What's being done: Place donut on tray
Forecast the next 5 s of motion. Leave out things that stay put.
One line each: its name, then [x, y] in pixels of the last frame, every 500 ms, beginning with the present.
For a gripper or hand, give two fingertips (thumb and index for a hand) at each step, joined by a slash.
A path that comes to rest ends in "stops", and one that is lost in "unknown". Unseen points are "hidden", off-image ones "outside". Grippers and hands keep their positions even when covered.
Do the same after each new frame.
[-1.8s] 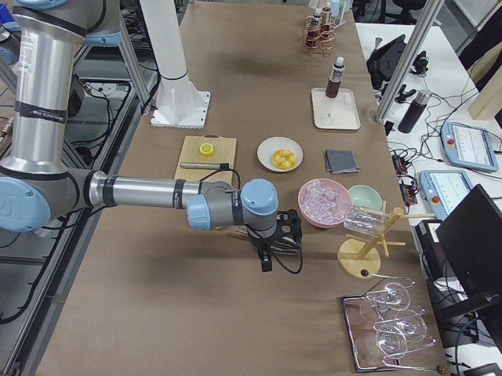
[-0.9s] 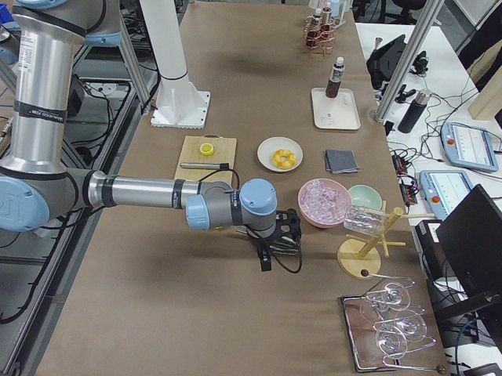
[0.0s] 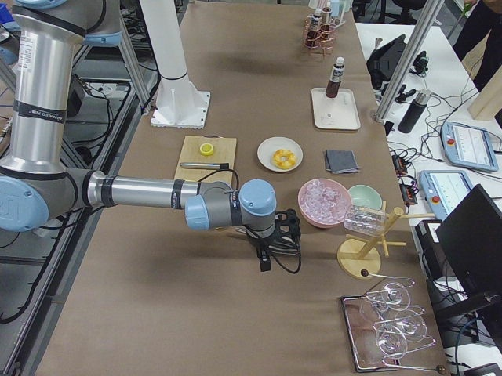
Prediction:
black robot gripper: [265, 270]/[264, 254] [264, 271]/[263, 255] [264, 272]/[262, 255] [263, 272]/[261, 255] [262, 272]/[260, 255] [261, 272]/[260, 255] [262, 263]/[262, 248] [263, 255]/[264, 240] [264, 245]/[266, 231] [262, 216]/[265, 204] [261, 188]/[265, 177]
bystander's hand: [469, 5]/[466, 8] [462, 7]/[458, 9] [455, 8]/[451, 10] [455, 7]/[451, 9] [455, 6]/[451, 9] [455, 7]/[451, 9] [455, 8]/[451, 10] [455, 8]/[451, 10] [455, 9]/[451, 11] [459, 8]/[455, 11] [463, 8]/[459, 10]

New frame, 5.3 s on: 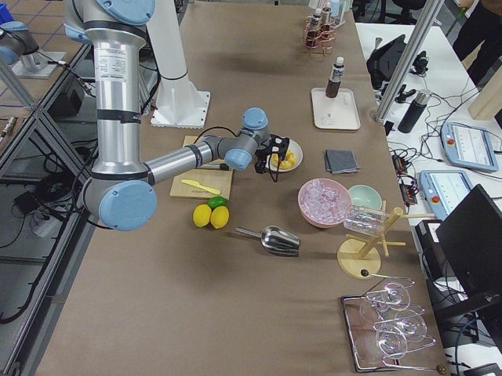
white round plate: [280, 154] [280, 154] [280, 154] [280, 152] [279, 149] [278, 146] [293, 133] [308, 120] [322, 108] [327, 107] [333, 106]
yellow glazed donut: [284, 159] [284, 159] [284, 159] [283, 155] [281, 150] [280, 145] [295, 132] [310, 118] [325, 106] [330, 106] [336, 105]
black robot gripper: [260, 173]/[264, 163] [261, 171]/[265, 164] [263, 169]/[266, 164] [264, 166]/[266, 162] [265, 163]/[266, 158] [265, 159]/[267, 155] [279, 145]/[281, 141] [294, 131]/[295, 128] [307, 119]/[309, 115] [313, 117]/[314, 113] [318, 115]/[319, 111]
bystander's hand: [465, 8]/[461, 10] [468, 18]/[464, 21] [471, 28]/[466, 31] outside outside outside outside outside outside outside outside

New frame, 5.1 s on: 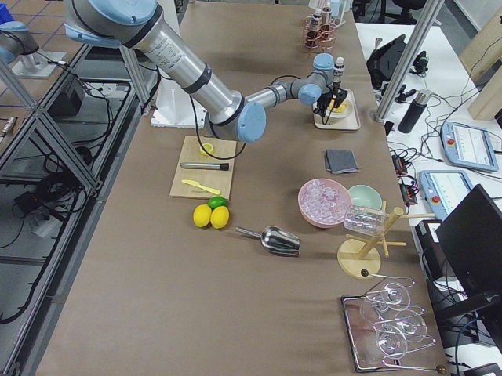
black robot gripper: [319, 114]/[321, 110] [320, 114]/[321, 110] [320, 114]/[321, 110] [319, 115]/[323, 108] [316, 127]/[321, 117] [312, 145]/[318, 134] [309, 163]/[314, 151] [297, 202]/[300, 188] [282, 246]/[283, 231] [279, 256]/[279, 241] [275, 267]/[275, 251]

